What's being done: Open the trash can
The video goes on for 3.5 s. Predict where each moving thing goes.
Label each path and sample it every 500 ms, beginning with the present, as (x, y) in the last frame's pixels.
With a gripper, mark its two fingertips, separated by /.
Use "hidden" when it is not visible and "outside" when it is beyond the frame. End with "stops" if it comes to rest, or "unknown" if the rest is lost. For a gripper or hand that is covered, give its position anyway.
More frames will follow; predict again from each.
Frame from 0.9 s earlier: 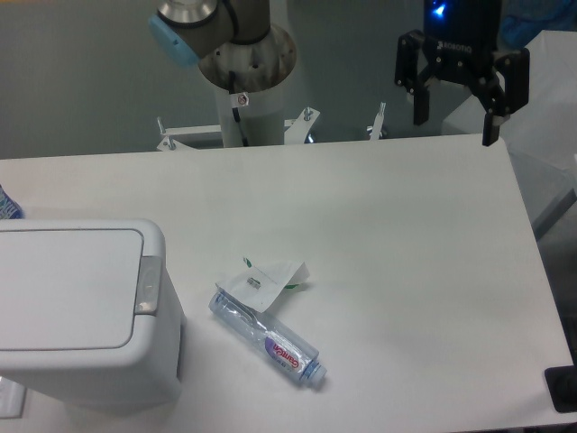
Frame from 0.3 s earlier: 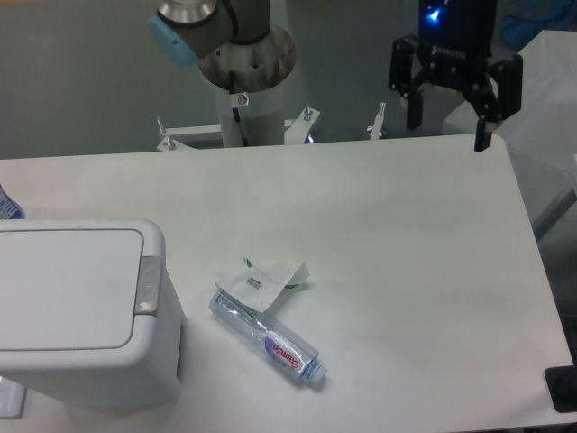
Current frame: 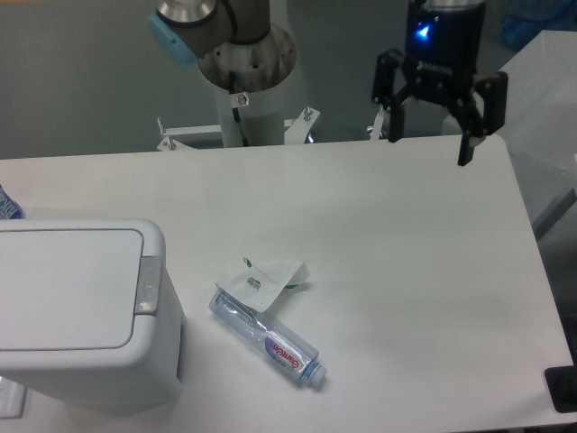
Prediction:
gripper: (468, 159)/(404, 138) (411, 209)/(338, 195) (310, 249)/(236, 244) (252, 288)/(179, 292) (241, 294)/(168, 299) (231, 295)/(159, 299) stops

